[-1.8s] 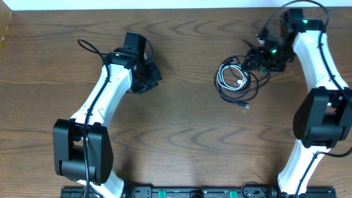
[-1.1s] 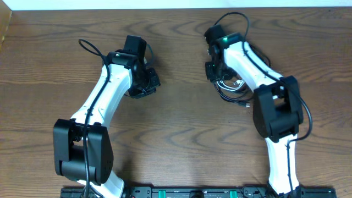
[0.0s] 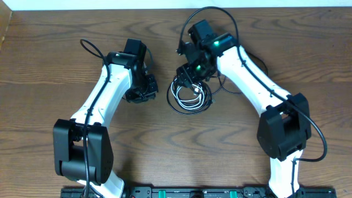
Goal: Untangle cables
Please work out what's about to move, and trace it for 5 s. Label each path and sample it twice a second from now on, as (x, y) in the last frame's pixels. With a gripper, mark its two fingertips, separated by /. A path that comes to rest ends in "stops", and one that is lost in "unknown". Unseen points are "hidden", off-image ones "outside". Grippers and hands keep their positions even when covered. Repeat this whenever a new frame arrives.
black cable: (200, 90) (200, 91) (199, 87) (196, 82) (193, 84) (199, 74) (202, 85) (201, 90) (200, 94) (199, 95) (198, 97)
white cable: (188, 94) (188, 94) (187, 89) (183, 83) (177, 86) (186, 68) (188, 78) (188, 85) (188, 90) (187, 92) (187, 95)
robot's left gripper: (149, 99)/(154, 97) (164, 85)/(170, 82) (171, 84)/(177, 81) (172, 75)/(180, 67) (175, 66)/(176, 65) (179, 42)/(180, 42) (152, 74)/(153, 73) (153, 85)/(153, 85) (149, 113)/(149, 113) (144, 114)/(151, 112) (150, 99)/(162, 94)
robot's right gripper: (179, 82)/(194, 76) (196, 83)/(208, 80) (201, 89)/(201, 89) (193, 78)/(193, 78) (189, 81)/(189, 81) (201, 72)/(201, 72) (205, 67)/(219, 65) (201, 66)/(220, 63) stops

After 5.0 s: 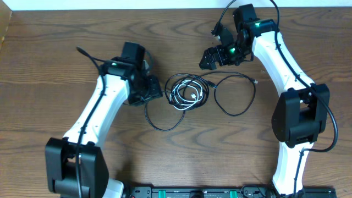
black cable: (198, 97) (198, 97) (198, 97) (198, 97) (198, 97) (198, 96) (197, 89) (191, 87) (187, 86) (186, 89) (186, 94)
white cable: (187, 95) (188, 96) (188, 95) (188, 95) (188, 95) (188, 94) (185, 89) (174, 88) (168, 88) (172, 94) (176, 101)
robot's left gripper: (150, 99)/(162, 94) (169, 104)/(173, 103) (165, 95)/(174, 91) (165, 96)/(174, 92) (165, 98)/(173, 93) (164, 96)/(173, 91) (169, 82)/(169, 82) (168, 68)/(169, 68) (155, 65)/(155, 64) (158, 66)/(158, 64) (153, 65)/(153, 64)
robot's right gripper: (201, 65)/(220, 62) (200, 67)/(219, 64) (200, 67)/(220, 64) (196, 70)/(215, 66) (190, 73)/(209, 67) (187, 72)/(206, 66) (190, 72)/(201, 69) (184, 69)/(192, 69) (178, 85)/(181, 79) (184, 92)/(184, 82) (185, 94)/(185, 83)

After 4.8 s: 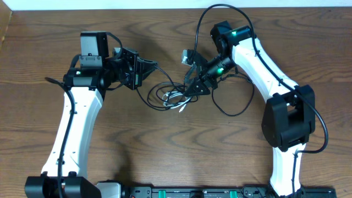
black cable: (186, 92) (186, 95) (187, 98) (187, 97) (187, 96) (187, 96) (187, 96) (187, 96) (185, 96) (179, 97) (174, 97)
white cable: (177, 100) (175, 103) (173, 105) (173, 106) (173, 107) (173, 107) (173, 107) (173, 107) (172, 104) (168, 97) (164, 91)
robot's left gripper: (156, 65)/(156, 64) (138, 83)/(143, 75) (144, 110)/(156, 105) (167, 113)/(180, 117) (178, 111)/(191, 118) (182, 112)/(190, 117) (181, 109)/(188, 113) (179, 113)/(185, 116) (181, 115)/(183, 116) (184, 102)/(185, 102) (155, 72)/(156, 72)
robot's right gripper: (185, 94)/(185, 83) (185, 94)/(185, 82) (187, 81)/(193, 78) (216, 75)/(230, 74) (243, 78)/(256, 81) (242, 78)/(255, 80) (242, 78)/(255, 80) (241, 78)/(254, 80) (241, 78)/(254, 80) (229, 76)/(242, 79) (187, 75)/(194, 78)

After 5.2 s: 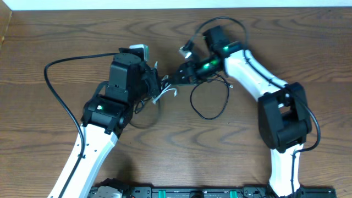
black cable: (172, 97) (168, 99) (165, 101) (165, 101) (165, 101) (173, 97) (179, 97) (181, 98) (180, 100) (178, 102) (174, 104)
white cable: (163, 88) (159, 92) (156, 95) (156, 93) (157, 96) (166, 94) (174, 94) (179, 95) (180, 97) (180, 99) (176, 103)
robot's left gripper: (155, 72)/(156, 72) (140, 76)/(141, 76) (140, 78)/(141, 78) (144, 81)/(144, 81) (140, 91)/(147, 90) (143, 101)/(149, 98) (161, 91)/(166, 87) (148, 91)/(154, 88) (121, 89)/(127, 85) stops
robot's right gripper: (170, 82)/(176, 83) (161, 86)/(171, 87) (148, 84)/(163, 87) (162, 79)/(165, 80) (164, 78)/(164, 78) (175, 71)/(175, 71) (173, 66)/(173, 66) (179, 69)/(189, 71) (171, 83)/(180, 80) (178, 94)/(182, 93) (163, 99)/(170, 97)

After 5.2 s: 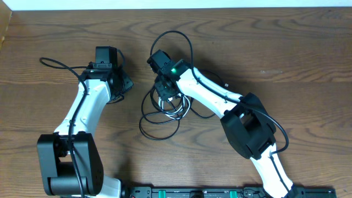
black cable: (172, 105) (172, 105) (172, 105) (169, 103) (173, 94) (192, 84) (191, 89) (199, 86) (196, 87) (194, 88) (194, 92)
white cable: (174, 105) (174, 105) (174, 105) (168, 103) (167, 85) (184, 59) (185, 66) (195, 64) (193, 67) (191, 70) (194, 80)
robot's left gripper: (119, 89)/(125, 86) (119, 90)/(125, 86) (119, 89)/(125, 86) (119, 90)/(125, 86) (119, 90)/(125, 86) (120, 89)/(126, 85) (163, 80)/(169, 81) (178, 80)/(185, 84) (183, 71)/(192, 67) (182, 62)/(192, 58) (165, 59)/(174, 53)
robot's right gripper: (163, 93)/(173, 88) (175, 93)/(181, 88) (174, 94)/(178, 88) (172, 88)/(172, 88) (168, 66)/(168, 66) (182, 37)/(182, 37) (182, 51)/(182, 51) (196, 49)/(196, 49) (191, 56)/(191, 56) (183, 62)/(183, 62) (191, 65)/(191, 65)

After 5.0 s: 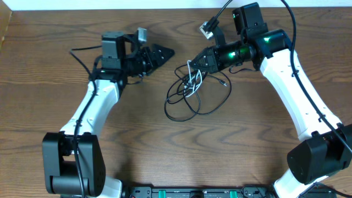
black cable: (194, 92) (194, 92) (189, 93) (185, 92) (185, 90) (185, 88) stops
white cable: (194, 80) (197, 82) (188, 86) (183, 85) (182, 79) (180, 75) (178, 76) (180, 75) (180, 76) (176, 79) (174, 79)
robot's left gripper: (165, 59)/(174, 53) (163, 79)/(171, 66) (176, 80)/(177, 61) (179, 68)/(180, 67) (179, 65)/(179, 64) (171, 61)/(171, 60) (170, 61)/(170, 60) (169, 60)/(169, 59) (167, 58)/(167, 57) stops
robot's right gripper: (191, 65)/(191, 65) (193, 64)/(193, 64) (181, 73)/(181, 73) (173, 77)/(173, 77) (179, 73)/(188, 65) (194, 64)/(213, 58) (189, 72)/(189, 71) (198, 57)/(198, 57) (252, 40)/(252, 41) (205, 84)/(214, 82) (179, 100)/(189, 92)

